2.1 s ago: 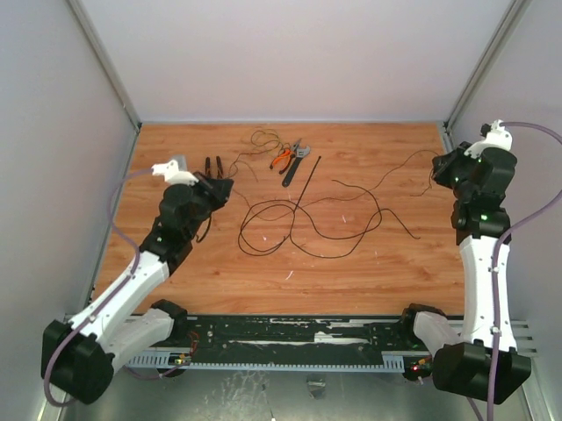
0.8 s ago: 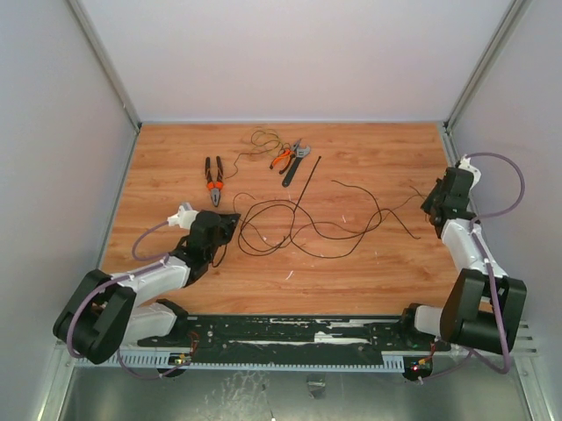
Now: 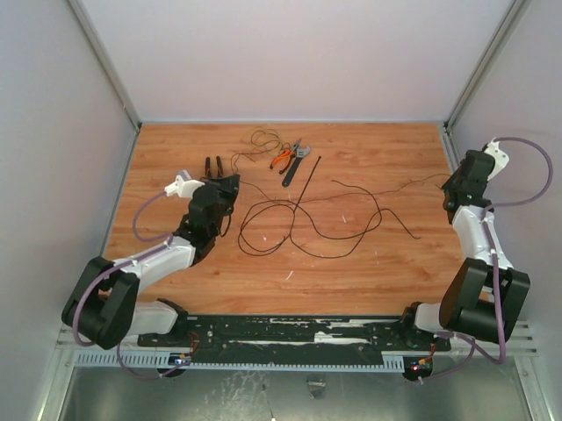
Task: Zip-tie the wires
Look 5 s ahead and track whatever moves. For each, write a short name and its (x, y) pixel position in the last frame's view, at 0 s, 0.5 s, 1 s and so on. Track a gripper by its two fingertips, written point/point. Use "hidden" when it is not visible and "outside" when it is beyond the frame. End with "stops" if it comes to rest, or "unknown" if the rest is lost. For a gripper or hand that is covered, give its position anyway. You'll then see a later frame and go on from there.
thin brown wire: (338, 192) (335, 205) (331, 213) (328, 217) (327, 220) (328, 222) stops
left gripper: (238, 175)/(240, 176) (237, 191)/(240, 193) (233, 200)/(236, 202) (231, 207)/(234, 209) (229, 217)/(232, 218) (226, 225)/(229, 226) (223, 224)/(227, 226) (206, 218)/(227, 225) (197, 202)/(225, 203) (195, 184)/(229, 181) (190, 178)/(229, 176)
right gripper: (442, 186)/(443, 189) (434, 203)/(435, 205) (427, 214)/(429, 216) (422, 219)/(424, 222) (417, 219)/(420, 222) (412, 216)/(416, 220) (410, 216)/(417, 222) (409, 216)/(418, 222) (401, 200)/(414, 207) (361, 191)/(379, 195) (317, 173)/(334, 175)

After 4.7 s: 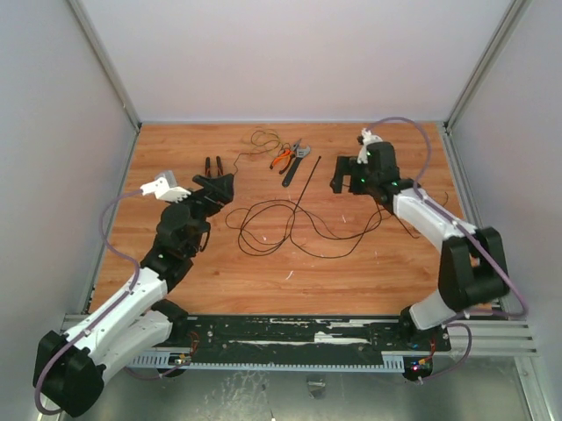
left gripper: (194, 177)/(232, 174) (187, 178)/(227, 177) (192, 178)/(232, 181) (194, 178)/(234, 182) (196, 178)/(234, 183) stops
right gripper: (333, 190)/(353, 193) (304, 159)/(318, 160) (281, 153)/(296, 154) (276, 153)/(290, 155) (274, 153)/(288, 155) (273, 153)/(284, 156) (275, 154)/(283, 156) (278, 162)/(285, 163) (286, 167)/(291, 168) (278, 154)/(287, 154) (276, 161)/(288, 160)

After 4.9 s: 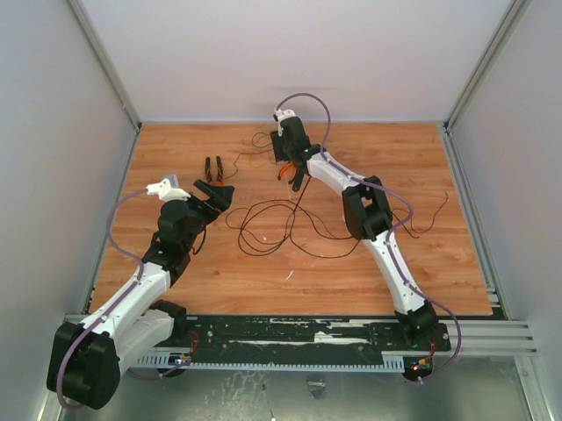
thin yellow wire: (267, 145) (267, 145) (267, 145) (267, 145) (267, 145) (267, 145) (267, 145) (267, 145) (267, 145) (268, 143) (272, 129)
right gripper: (276, 161)/(287, 160) (278, 161)/(290, 160) (267, 152)/(280, 153) (261, 164)/(275, 165) (257, 167)/(271, 168) (257, 169)/(271, 170) (260, 174)/(273, 175) (258, 169)/(271, 171) (261, 166)/(269, 169) (264, 157)/(267, 159) (271, 111)/(273, 114)

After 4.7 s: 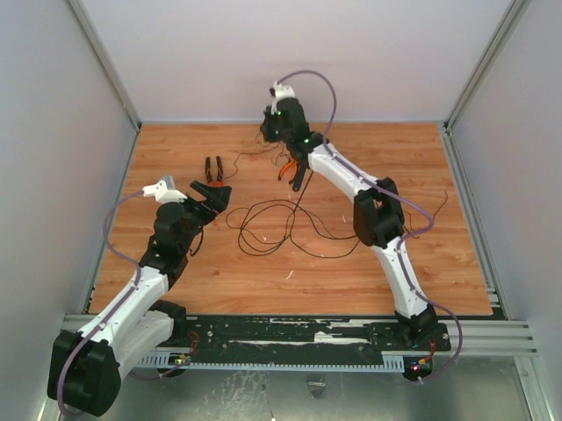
thin yellow wire: (270, 139) (273, 123) (276, 108) (278, 120) (279, 144) (280, 167) (279, 172) (278, 175) (270, 130) (259, 107) (256, 106)
thin dark wire: (263, 153) (261, 159) (260, 165) stops
left gripper: (191, 183)/(231, 187) (211, 176)/(240, 177) (231, 168)/(249, 168) (244, 160)/(258, 162) (253, 151)/(267, 158) (262, 143)/(277, 155) (270, 139)/(279, 147) (277, 136)/(280, 140) (269, 68)/(272, 72) (252, 29)/(255, 33) (247, 28)/(250, 33)
right gripper: (263, 134)/(265, 138) (276, 96)/(278, 100) (289, 58)/(291, 61) (291, 75)/(292, 78) (288, 113)/(289, 116) (286, 151)/(287, 154) (282, 163)/(282, 166) (278, 172)/(278, 176) (291, 160)/(279, 189) (310, 168)/(312, 189) (310, 168)/(319, 177)

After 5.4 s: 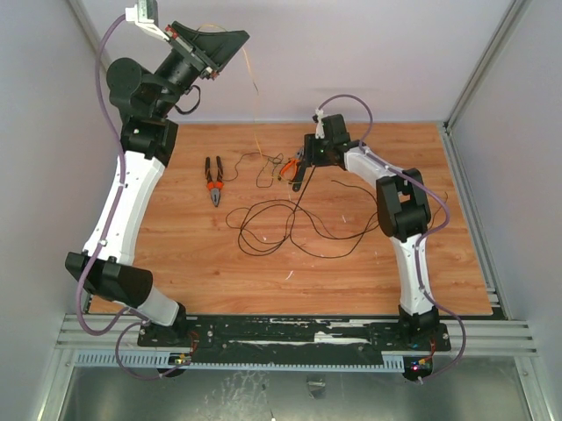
thin yellow wire: (256, 107) (256, 107) (256, 108) (261, 124) (285, 158) (313, 204) (321, 224) (321, 226) stops
left gripper: (247, 32)/(249, 36) (248, 33)/(250, 38) (248, 35)/(250, 39) (234, 63)/(237, 66) (222, 114)/(224, 117) (222, 173)/(225, 176) (223, 196)/(226, 197) (220, 206)/(224, 207) (217, 216)/(223, 217) (177, 213)/(216, 212) (169, 196)/(209, 193)
right gripper: (303, 164)/(309, 167) (304, 170)/(309, 172) (304, 170)/(306, 172) (330, 137)/(332, 140) (378, 133)/(380, 137) (419, 181)/(420, 184) (422, 199)/(424, 201) (422, 202)/(424, 205) (421, 206)/(424, 208) (418, 195)/(426, 201) (378, 181)/(393, 187)

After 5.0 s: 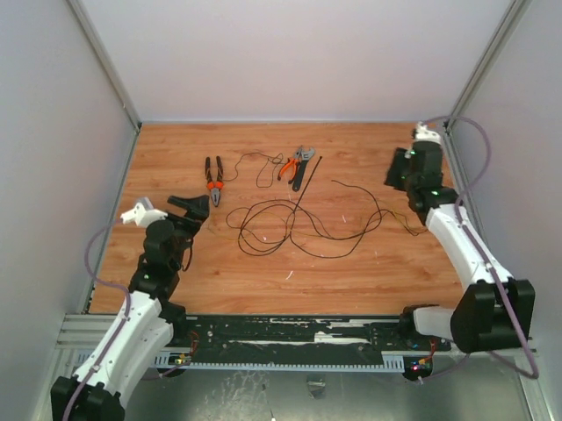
thin dark wire: (260, 167) (260, 167) (260, 167) (260, 167) (264, 158) (276, 134) (318, 100) (337, 146) (323, 194) (322, 197) (331, 188)
left gripper: (169, 198)/(208, 196) (169, 175)/(215, 169) (171, 181)/(216, 177) (167, 182)/(213, 176) (167, 182)/(212, 176) (167, 182)/(212, 176) (171, 170)/(221, 168) (224, 167)/(243, 173) (278, 180)/(285, 189) (301, 188)/(308, 196) (306, 172)/(310, 178)
right gripper: (385, 183)/(400, 189) (299, 152)/(311, 157) (270, 163)/(282, 165) (268, 169)/(279, 170) (269, 158)/(277, 160) (275, 119)/(279, 120) (326, 85)/(329, 87) (339, 116)/(341, 119) (323, 159)/(324, 163) (322, 165)/(322, 169) (335, 155)/(336, 159)

